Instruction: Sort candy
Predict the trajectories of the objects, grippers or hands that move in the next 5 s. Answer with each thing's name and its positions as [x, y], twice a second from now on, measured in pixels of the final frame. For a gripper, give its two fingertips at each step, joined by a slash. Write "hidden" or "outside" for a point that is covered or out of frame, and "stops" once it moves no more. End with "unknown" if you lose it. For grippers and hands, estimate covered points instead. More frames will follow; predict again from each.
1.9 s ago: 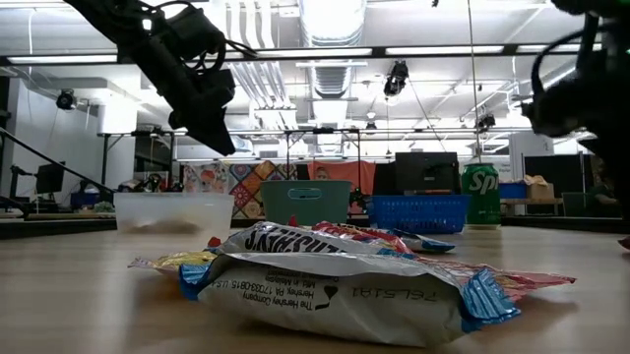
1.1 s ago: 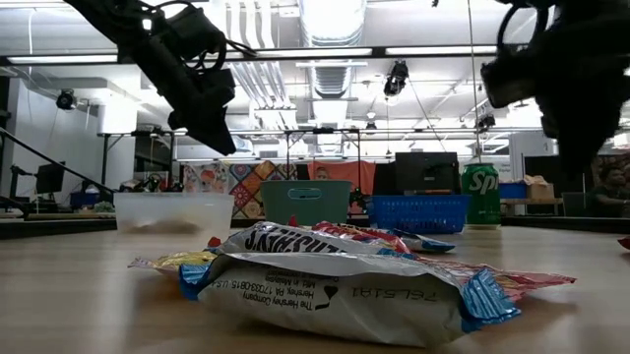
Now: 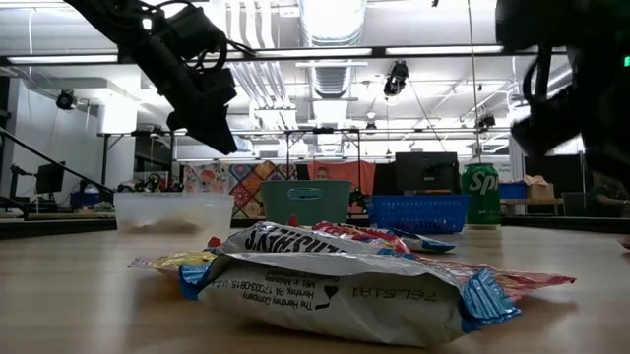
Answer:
red Skittles packet: [628, 243] [628, 222] [533, 161] [418, 136] [390, 177] [391, 185] [395, 188] [395, 183] [396, 182] [398, 176] [405, 163]
robot's left gripper: [228, 152]/[233, 150] [228, 152]/[233, 150] [228, 152]/[234, 150] [229, 151]/[234, 150] [222, 149]/[228, 147] [223, 137]/[228, 133] [225, 124]/[230, 115] [223, 120]/[228, 110] [226, 132]/[231, 124] [228, 134]/[233, 126] [235, 128]/[240, 119]
robot's right gripper: outside outside [518, 150]/[518, 152] [402, 130]/[403, 131] [380, 178]/[381, 178] [377, 185]/[385, 183] [387, 182]/[397, 180] [384, 174]/[394, 175] [387, 176]/[402, 179] [389, 171]/[411, 176] [393, 159]/[409, 163]

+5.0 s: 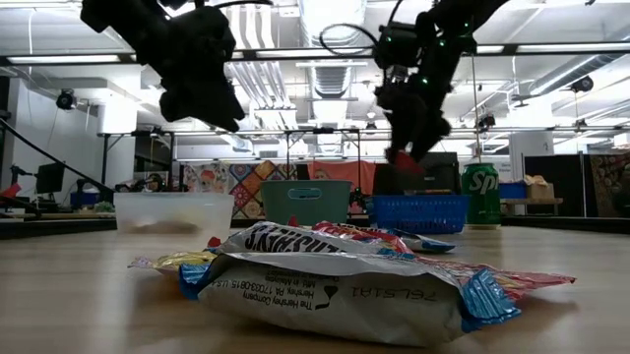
red Skittles packet: [405, 163] [377, 99] [362, 60] [359, 69] [348, 93] [337, 114] [335, 112] [336, 108] [351, 121] [405, 175] [408, 204]
robot's left gripper: [235, 128]/[240, 119] [279, 75]/[281, 64] [332, 46]/[334, 37] [347, 43]/[349, 38] [351, 48]/[352, 47] [322, 110]/[322, 110] [326, 100]/[326, 100] [329, 92]/[329, 92] [309, 100]/[315, 99] [293, 83]/[298, 80] [289, 92]/[294, 89]
robot's right gripper: [393, 159]/[409, 163] [357, 89]/[349, 119] [356, 42]/[333, 83] [357, 42]/[334, 84] [357, 41]/[334, 84] [353, 93]/[353, 122] [341, 94]/[341, 116] [340, 103]/[340, 105] [357, 121]/[358, 122] [411, 166]/[412, 166] [405, 172]/[412, 168]

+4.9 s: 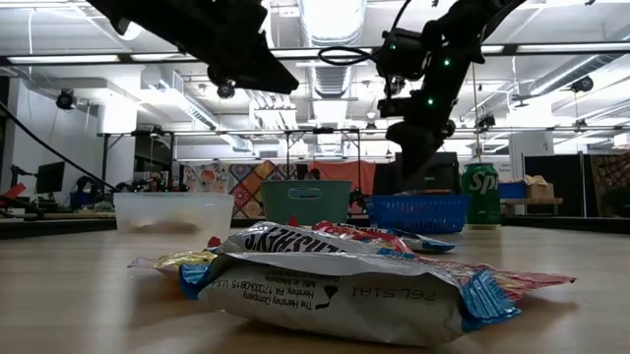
yellow candy packet: hidden hidden hidden hidden [345, 224] [333, 219] hidden hidden hidden hidden hidden
robot's left gripper: [290, 89]/[296, 86] [281, 108]/[285, 105] [281, 130]/[282, 125] [300, 193]/[298, 197] [312, 221]/[307, 239] [306, 234]/[303, 243] [299, 240]/[299, 240] [280, 191]/[280, 191] [295, 178]/[293, 180] [300, 220]/[292, 234] [292, 243]/[288, 249]
robot's right gripper: [405, 174]/[411, 170] [395, 158]/[402, 158] [392, 145]/[397, 148] [411, 139]/[413, 146] [440, 142]/[440, 151] [432, 149]/[432, 158] [429, 162]/[430, 169] [417, 156]/[416, 164] [403, 149]/[402, 157] [408, 154]/[406, 162] [407, 153]/[406, 161]

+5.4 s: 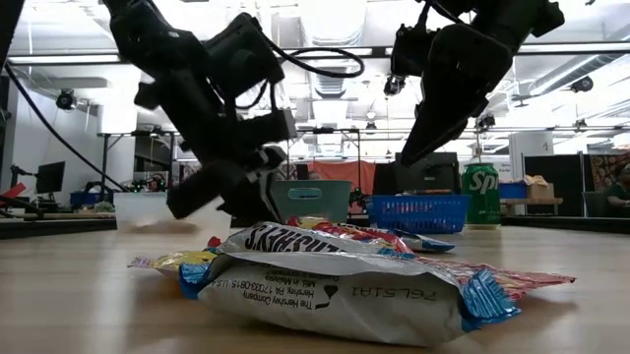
yellow candy packet: [304, 225] [241, 168] [187, 160] [171, 186] [171, 200] [170, 214] stops
silver wrapped chocolate bar: hidden hidden hidden hidden hidden hidden hidden hidden hidden [343, 199] [324, 154]
robot's left gripper: [283, 234]/[282, 235] [227, 148]/[227, 149] [176, 162]/[176, 162] [166, 181]/[167, 181] [191, 160]/[195, 157] [224, 114]/[224, 107] [209, 83]/[207, 72] [207, 110]/[206, 101] [212, 114]/[212, 106] [212, 114]/[212, 106] [201, 117]/[200, 110]
robot's right gripper: [407, 153]/[405, 161] [404, 152]/[402, 160] [400, 149]/[398, 157] [400, 149]/[398, 157] [399, 144]/[401, 157] [412, 146]/[423, 166] [386, 180]/[385, 189] [358, 222]/[361, 220] [359, 245]/[362, 240] [358, 232]/[358, 232] [326, 125]/[327, 126]

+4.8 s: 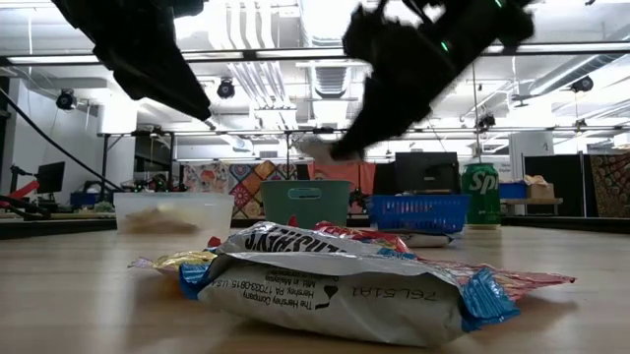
silver wrapped chocolate bar: [329, 151] [318, 158] [312, 163] [309, 166] [308, 172] [310, 175] hidden hidden hidden hidden hidden
robot's left gripper: [206, 114]/[206, 107] [196, 116]/[195, 109] [196, 117]/[196, 110] [196, 116]/[197, 108] [199, 115]/[199, 109] [204, 113]/[204, 108] [204, 113]/[204, 108] [194, 117]/[194, 109] [143, 115]/[137, 98] outside outside
robot's right gripper: [338, 155]/[339, 156] [323, 144]/[324, 143] [317, 168]/[317, 168] [316, 167]/[317, 166] [318, 170]/[319, 170] [323, 175]/[323, 174] [316, 173]/[322, 172] [314, 97]/[317, 103] [350, 61]/[346, 72] [371, 33]/[363, 49] [377, 40]/[369, 56]

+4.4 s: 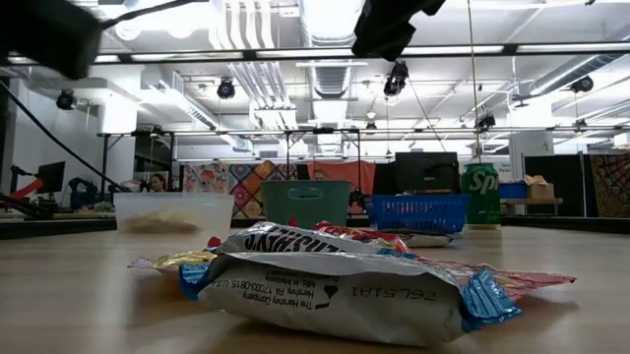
yellow and pink candy packet: hidden hidden hidden hidden [10, 151] [81, 154] [171, 158] [193, 180] [198, 199] [197, 206] [197, 213]
robot's left gripper: outside outside outside outside outside [138, 131]/[138, 131] [186, 139]/[186, 139] [189, 177]/[189, 177] [189, 181]/[195, 183] [207, 141]/[216, 139] [220, 89]/[221, 81]
robot's right gripper: [368, 36]/[360, 52] [377, 40]/[369, 56] [378, 42]/[369, 57] [381, 50]/[373, 62] [392, 61]/[384, 72] [428, 82]/[421, 91] [459, 83]/[451, 91] [457, 84]/[449, 92] [448, 86]/[442, 94] [436, 107]/[432, 112] [433, 176]/[427, 177]

